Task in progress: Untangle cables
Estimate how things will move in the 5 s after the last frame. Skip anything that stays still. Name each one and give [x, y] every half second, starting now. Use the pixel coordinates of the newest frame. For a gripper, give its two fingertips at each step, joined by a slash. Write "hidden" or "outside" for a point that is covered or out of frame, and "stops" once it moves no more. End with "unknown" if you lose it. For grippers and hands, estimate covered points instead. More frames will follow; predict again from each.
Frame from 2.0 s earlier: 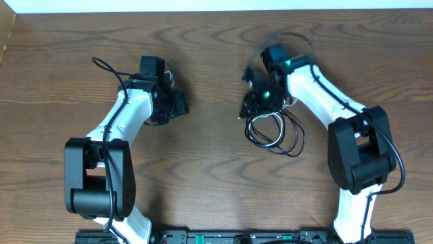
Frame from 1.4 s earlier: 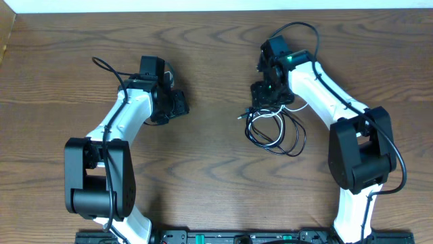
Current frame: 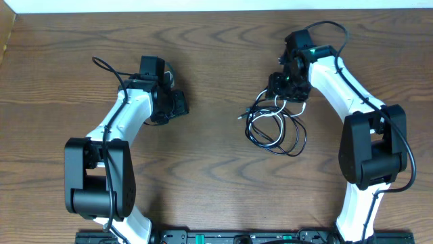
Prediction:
black cable: [274, 129] [270, 125] [267, 122] [267, 122] [267, 122] [267, 122] [267, 122] [267, 122] [267, 121] stops
white cable: [273, 116] [264, 116] [257, 118] [258, 119] [259, 119] [259, 118] [259, 116] [259, 115] [259, 114] stops
robot's right gripper: [266, 96]/[281, 99] [232, 75]/[232, 75] [233, 112]/[233, 112] [239, 114]/[239, 114] [249, 100]/[258, 98] [227, 97]/[242, 95] [231, 103]/[240, 103] [246, 115]/[252, 116] [248, 114]/[248, 114] [255, 107]/[260, 108] [244, 110]/[255, 113]

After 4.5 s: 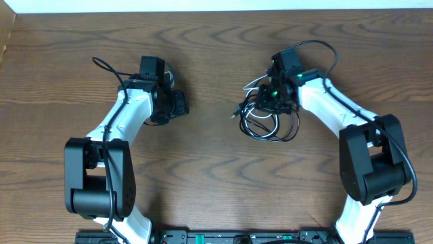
black cable: [268, 118] [268, 118] [267, 117] [264, 116] [262, 115] [261, 114] [259, 111] [254, 108] [243, 103] [239, 103] [239, 103]
white cable: [260, 110] [260, 111] [260, 110] [257, 110] [255, 109] [254, 107] [253, 104] [248, 101] [237, 97] stops
robot's right gripper: [255, 107]/[260, 108] [244, 110]/[255, 113] [247, 108]/[250, 108] [242, 104]/[242, 104] [238, 107]/[244, 108] [241, 103]/[247, 105] [240, 97]/[244, 98] [231, 94]/[241, 97] [213, 92]/[219, 90] [212, 96]/[221, 94] [220, 91]/[232, 94]

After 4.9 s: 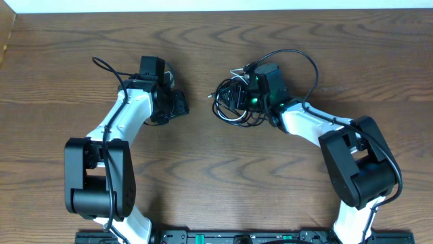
black cable: [239, 103] [239, 103] [239, 103] [239, 101] [237, 99] [227, 109] [223, 113] [224, 112] [225, 109] [224, 108] [217, 108]
white cable: [234, 98] [234, 98] [234, 97] [235, 95] [231, 94] [224, 105] [220, 111] [217, 105] [214, 103] [211, 106] [207, 104]
robot's left gripper: [173, 113]/[188, 108] [173, 113]/[188, 108] [173, 113]/[188, 108] [173, 112]/[188, 108] [174, 112]/[189, 108] [175, 109]/[188, 104] [188, 114]/[199, 108] [189, 115]/[199, 109] [193, 114]/[204, 109] [197, 113]/[198, 113] [188, 112]/[189, 112]
robot's right gripper: [220, 94]/[233, 97] [219, 88]/[228, 91] [216, 85]/[223, 88] [221, 84]/[221, 84] [213, 79]/[213, 79] [201, 95]/[201, 95] [199, 100]/[199, 100] [202, 68]/[202, 68] [204, 46]/[204, 46] [225, 29]/[225, 29] [231, 59]/[253, 53]

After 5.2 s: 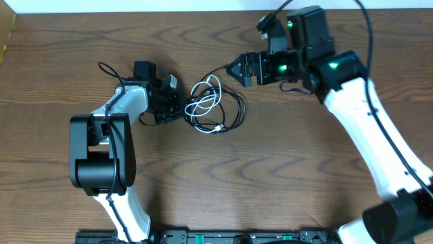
black cable: [215, 108] [215, 108] [215, 108] [215, 108] [215, 108] [218, 109] [217, 110] [211, 110] [198, 109] [210, 107] [214, 106]
white cable: [205, 104] [204, 104] [204, 104] [203, 103] [203, 102] [204, 96] [208, 82] [213, 61] [232, 51] [232, 70] [225, 62]
robot's left gripper: [188, 112]/[189, 112] [188, 112]/[189, 112] [188, 112]/[189, 112] [188, 112]/[189, 112] [188, 112]/[189, 112] [189, 111]/[189, 110] [195, 108]/[195, 108] [187, 105]/[187, 105] [172, 112]/[172, 111] [185, 102]/[186, 102] [190, 99]/[190, 99]
robot's right gripper: [228, 71]/[255, 67] [203, 87]/[224, 97] [192, 79]/[202, 87] [183, 81]/[196, 93] [188, 79]/[188, 79] [189, 73]/[189, 73] [184, 55]/[184, 55] [208, 39]/[208, 39] [247, 29]/[247, 29] [246, 57]/[246, 57] [235, 51]/[235, 51]

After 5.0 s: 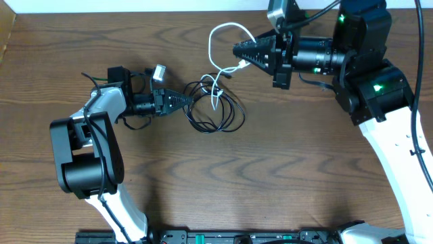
white cable: [225, 61] [231, 46] [236, 40] [240, 47] [246, 41] [281, 53] [296, 84] [314, 102] [334, 114] [319, 122] [317, 124]
robot's left gripper: [190, 99]/[190, 99] [194, 101]/[194, 101] [189, 102]/[190, 102] [179, 108]/[189, 102] stops
robot's right gripper: [236, 49]/[236, 49] outside outside outside outside outside [329, 4]/[329, 4] [404, 54]/[404, 54] [384, 85]/[384, 85] [355, 82]/[385, 98] [331, 77]/[357, 93]

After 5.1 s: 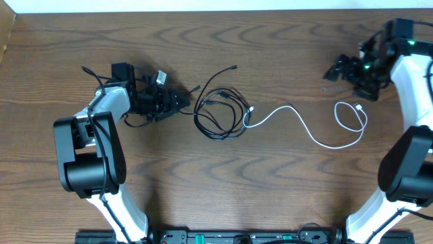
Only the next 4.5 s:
white cable: [317, 124] [316, 124] [314, 123] [306, 120] [277, 108] [288, 107] [297, 106] [298, 108] stops
robot's right gripper: [322, 77]/[348, 92] [264, 101]/[292, 112] [239, 114]/[259, 119] [247, 118]/[247, 118] [228, 100]/[228, 100] [273, 94]/[273, 94] [303, 94]/[303, 94] [316, 102]/[318, 103] [301, 109]/[330, 121] [306, 121]/[315, 128]

